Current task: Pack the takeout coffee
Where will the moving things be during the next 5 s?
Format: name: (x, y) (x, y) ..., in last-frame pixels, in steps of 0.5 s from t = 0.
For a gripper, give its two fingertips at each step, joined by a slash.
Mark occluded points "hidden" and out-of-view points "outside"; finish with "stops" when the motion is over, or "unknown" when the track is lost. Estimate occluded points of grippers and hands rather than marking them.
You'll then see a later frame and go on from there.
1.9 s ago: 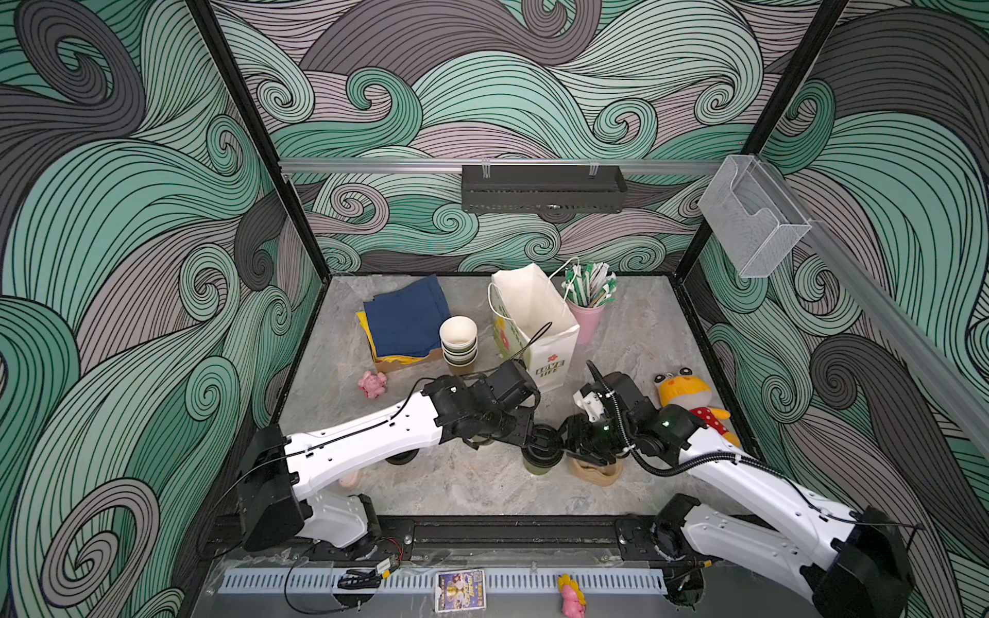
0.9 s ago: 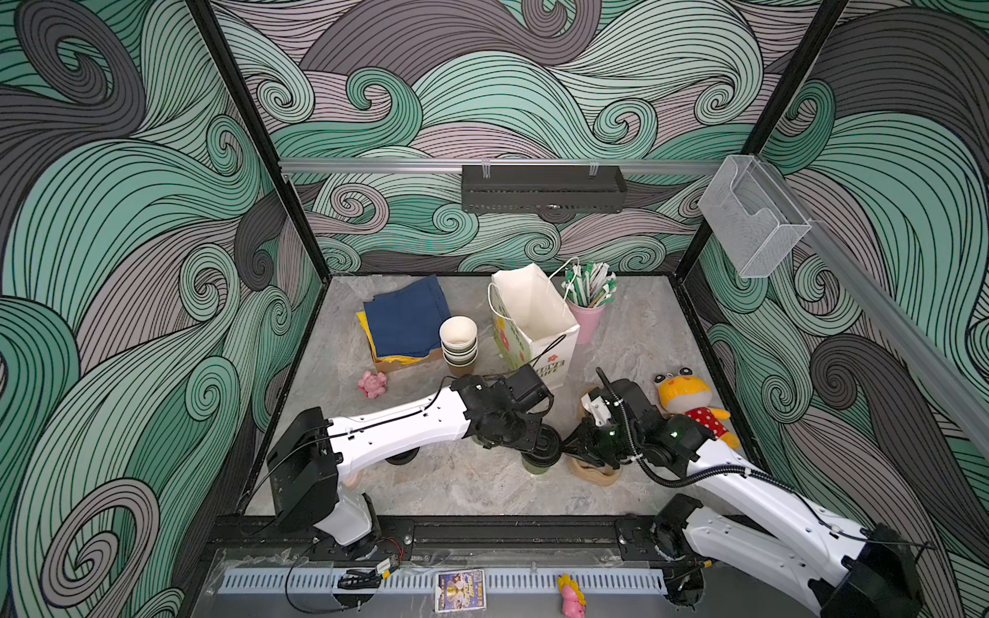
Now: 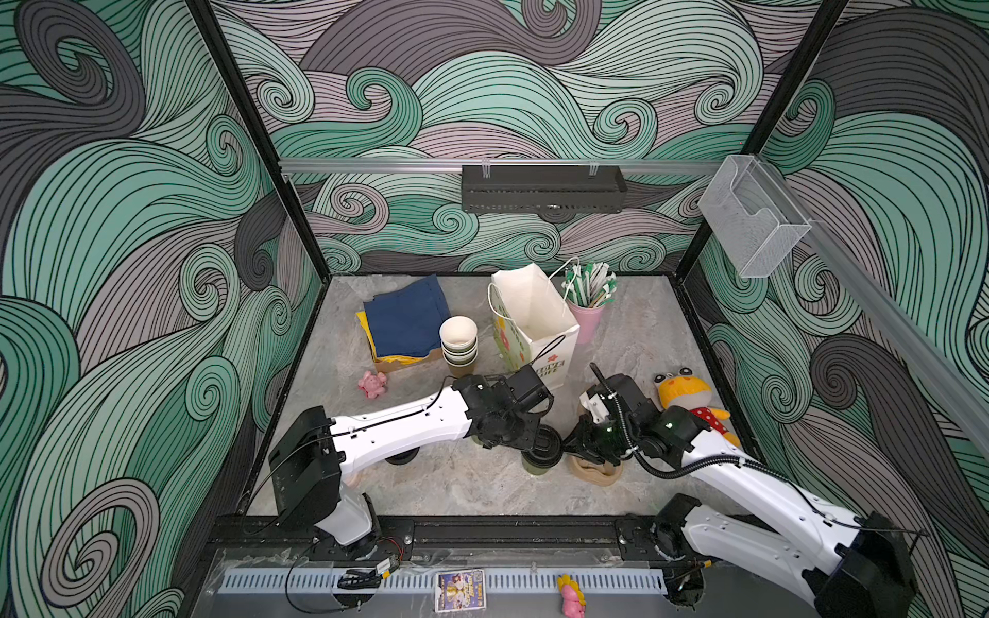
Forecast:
robot's left gripper: (521, 439)/(531, 441) (522, 440)/(532, 442) (523, 441)/(531, 443) (523, 440)/(531, 442) (521, 438)/(536, 442) (518, 429)/(539, 434) (458, 351)/(484, 353) (421, 346)/(447, 337) (458, 324)/(482, 316) stops
robot's right gripper: (561, 448)/(566, 450) (557, 444)/(570, 451) (556, 448)/(562, 451) (555, 446)/(564, 451) (555, 442)/(567, 449) (561, 440)/(577, 448) (618, 432)/(638, 441) (623, 412)/(647, 421) (608, 386)/(631, 393) (613, 428)/(631, 437) (596, 422)/(616, 430)

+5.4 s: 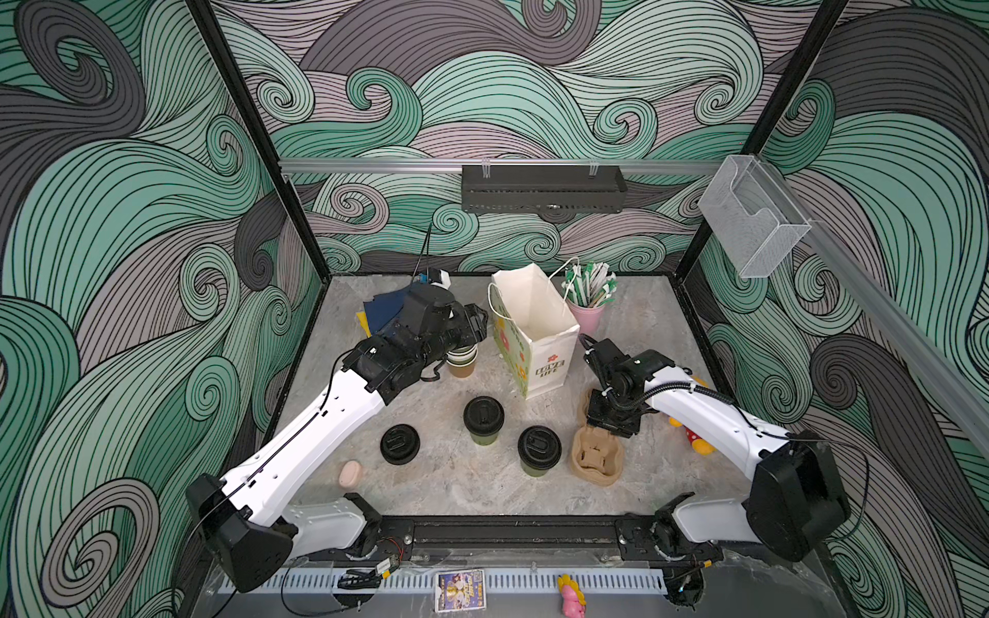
white printed paper bag: (533, 329) (533, 329) (533, 329) (533, 329) (533, 329) (533, 329) (533, 329) (533, 329) (536, 330) (536, 340) (536, 350)
brown pulp cup carrier: (598, 434) (601, 431) (604, 428) (606, 423) (615, 412) (624, 401) (605, 356) (566, 304) (546, 286) (540, 299) (540, 314)
robot's left gripper: (461, 321)/(485, 313) (460, 322)/(484, 315) (458, 323)/(482, 316) (464, 322)/(488, 314) (492, 339)/(514, 337) (472, 321)/(498, 313) (484, 300)/(512, 288) (487, 304)/(500, 297) (503, 311)/(504, 311) (507, 319)/(508, 318) (502, 327)/(509, 323)
robot's right gripper: (592, 426)/(611, 432) (593, 427)/(607, 432) (600, 419)/(614, 423) (599, 418)/(612, 422) (599, 421)/(611, 426) (614, 406)/(627, 411) (611, 356)/(625, 358) (558, 294)/(570, 296) (538, 279)/(550, 280) (535, 293)/(547, 293) (534, 315)/(546, 313)

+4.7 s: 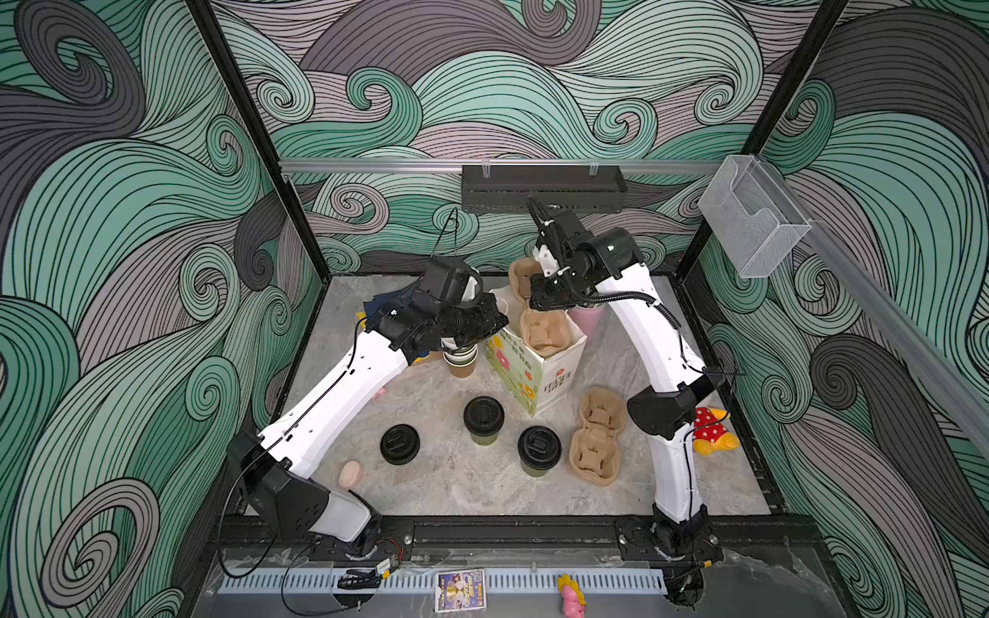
white printed paper bag: (535, 346) (536, 352) (539, 354) (541, 357) (541, 357) (542, 357) (542, 357) (544, 357) stops
brown pulp cup carrier: (538, 307) (541, 318) (538, 326) (539, 329) (538, 317) (544, 324) (546, 328) (547, 322) (547, 329) (547, 332) (546, 339)
robot's right gripper: (533, 305)/(545, 304) (535, 318)/(547, 315) (531, 325)/(542, 321) (531, 330)/(543, 327) (532, 314)/(543, 311) (537, 323)/(549, 320) (538, 325)/(551, 322) (541, 319)/(554, 316) (539, 329)/(551, 326) (539, 330)/(551, 328) (539, 342)/(552, 340)

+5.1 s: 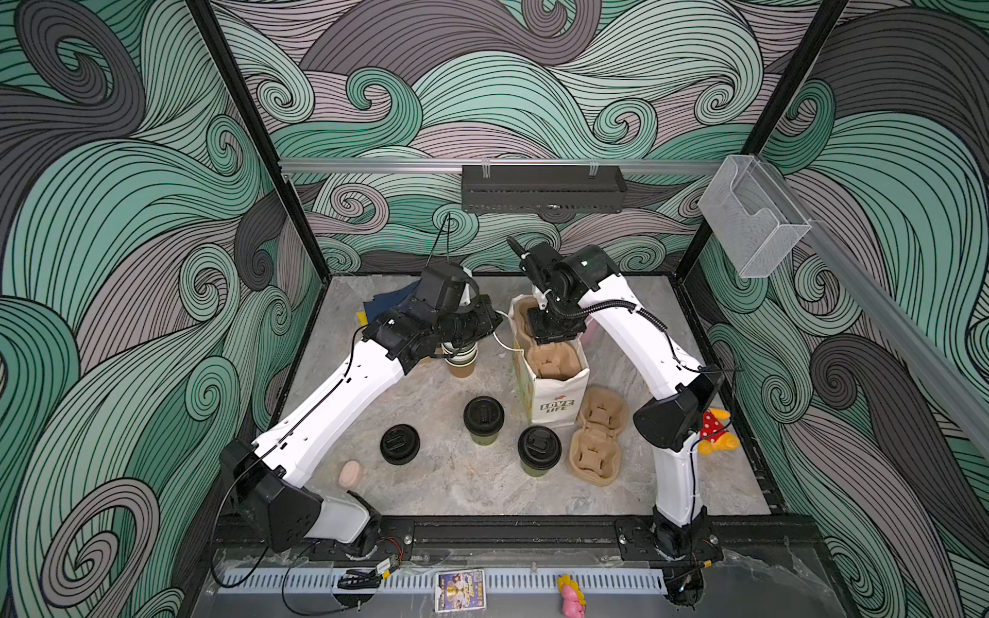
white printed paper bag: (550, 360) (550, 360) (553, 361) (553, 361) (551, 360) (550, 360) (550, 360) (546, 358) (534, 350) stops
brown pulp cup carrier: (546, 340) (546, 338) (549, 345) (550, 356) (547, 366) (546, 371) (546, 371) (542, 368) (531, 361) stops
robot's left gripper: (500, 319)/(501, 319) (501, 319)/(501, 318) (501, 320)/(502, 319) (502, 317)/(502, 317) (502, 315)/(503, 314) (496, 319)/(512, 311) (496, 326)/(511, 319) (503, 319)/(504, 319) (497, 312)/(505, 308) (466, 306)/(494, 295) (434, 351)/(458, 338)
robot's right gripper: (540, 343)/(552, 341) (541, 338)/(553, 337) (544, 347)/(557, 346) (544, 358)/(558, 356) (534, 349)/(556, 347) (555, 336)/(582, 334) (571, 362)/(594, 360) (570, 336)/(572, 336) (564, 318)/(566, 318) (569, 328)/(592, 325) (560, 456)/(583, 443)

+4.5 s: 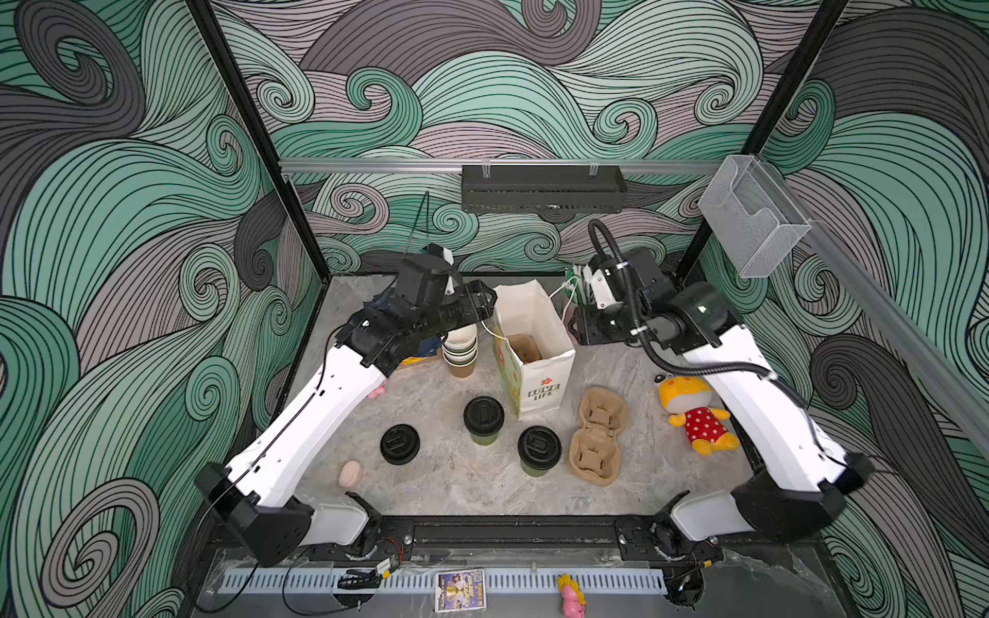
green coffee cup with black lid: (539, 451) (539, 451) (539, 451) (539, 451) (539, 451) (539, 451) (541, 452) (544, 452) (546, 423) (546, 373) (547, 323)
robot's left gripper: (466, 306)/(494, 295) (434, 351)/(458, 339) (424, 354)/(446, 339) (425, 358)/(447, 343) (430, 359)/(451, 344) (432, 360)/(453, 345) (432, 360)/(454, 345) (432, 360)/(454, 345) (460, 350)/(484, 337) (481, 328)/(498, 319) (496, 328)/(499, 327)
robot's right gripper: (569, 328)/(592, 325) (560, 456)/(583, 443) (531, 454)/(561, 442) (532, 455)/(567, 446) (528, 454)/(562, 446) (525, 449)/(557, 441) (524, 451)/(556, 442) (526, 451)/(555, 443) (563, 446)/(591, 435) (576, 378)/(606, 369) (544, 320)/(573, 316)

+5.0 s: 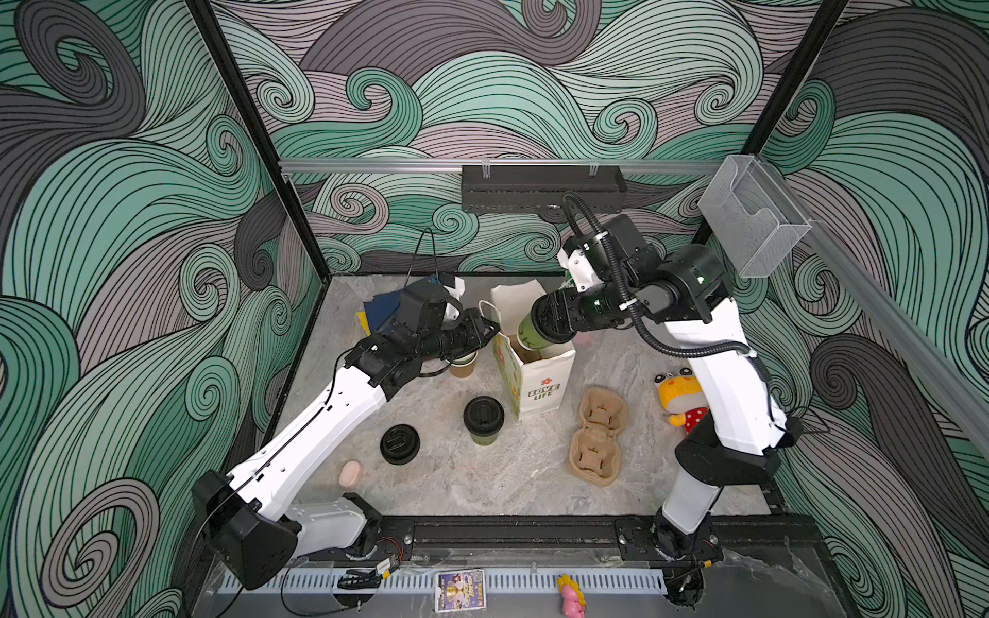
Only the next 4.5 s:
white printed paper bag: (533, 349) (535, 357) (536, 364) (536, 367) stops
brown pulp cup carrier: (530, 360) hidden hidden hidden hidden (532, 380) stops
green coffee cup with black lid: (547, 323) (546, 334) (545, 345) (543, 353) (541, 362) (540, 369) (542, 367) (542, 374) (541, 379) (539, 382)
robot's left gripper: (496, 328)/(499, 327) (516, 341)/(517, 340) (506, 352)/(518, 345) (487, 348)/(500, 339) (469, 332)/(487, 315) (488, 325)/(498, 316) (468, 326)/(488, 310) (477, 356)/(495, 344) (489, 353)/(490, 352) (487, 355)/(488, 354)
robot's right gripper: (544, 320)/(573, 316) (532, 319)/(560, 315) (539, 343)/(566, 335) (536, 352)/(561, 340) (536, 364)/(560, 351) (531, 369)/(555, 357) (536, 363)/(562, 353) (534, 376)/(560, 365) (536, 386)/(562, 376) (528, 384)/(553, 373)

